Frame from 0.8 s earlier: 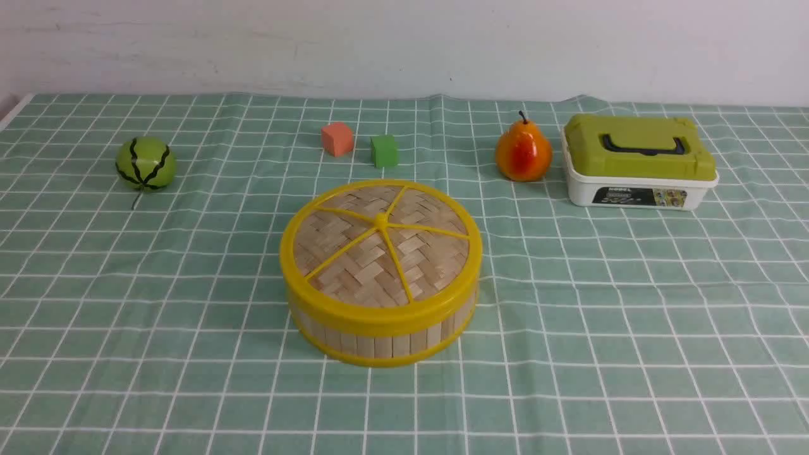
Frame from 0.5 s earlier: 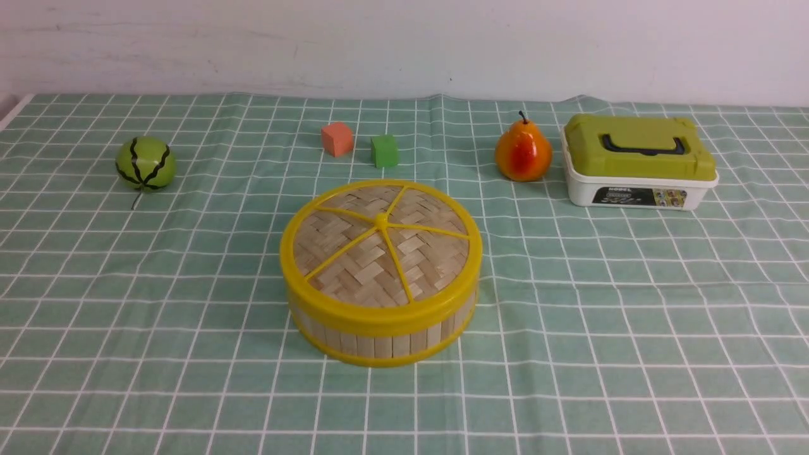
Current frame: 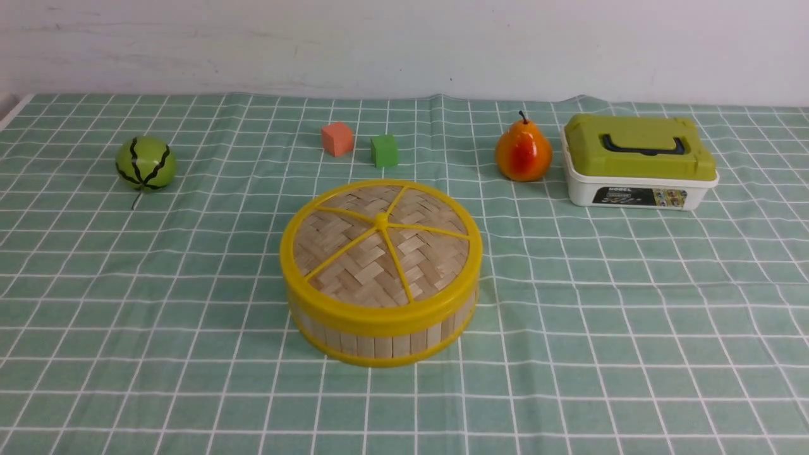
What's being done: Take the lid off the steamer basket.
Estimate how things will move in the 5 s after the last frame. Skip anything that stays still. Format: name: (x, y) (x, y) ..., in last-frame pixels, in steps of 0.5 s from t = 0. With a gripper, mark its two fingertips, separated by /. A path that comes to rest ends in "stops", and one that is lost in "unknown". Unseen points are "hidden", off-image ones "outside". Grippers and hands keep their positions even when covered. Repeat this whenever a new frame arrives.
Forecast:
robot's left gripper: outside outside outside outside outside/(46, 443) outside (226, 273)/(226, 273) (379, 214)/(379, 214) (340, 193)/(365, 196) (354, 220)/(390, 223) (364, 224)/(388, 226)

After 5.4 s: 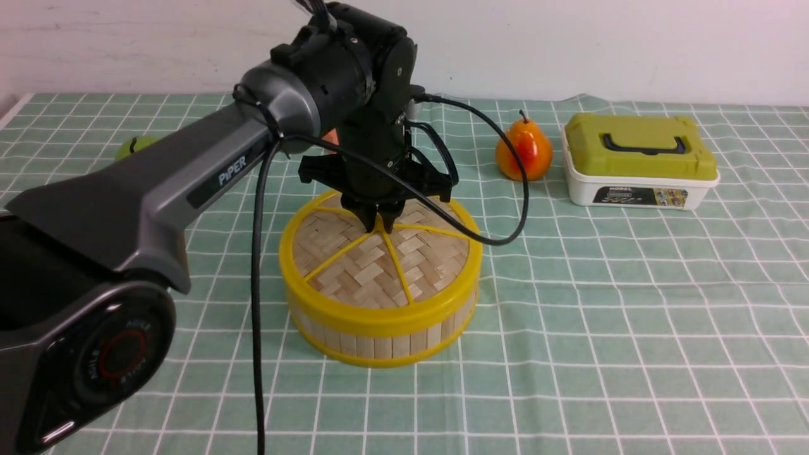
woven steamer lid with yellow rim: (380, 254) (389, 119) (313, 192) (237, 266) (176, 325) stops
robot's left gripper: (376, 223)/(387, 224) (369, 75)/(382, 76) (155, 156)/(170, 156) (130, 320)/(143, 319) (158, 296)/(181, 293) (131, 278)/(147, 276) (76, 232)/(76, 232) outside outside outside outside

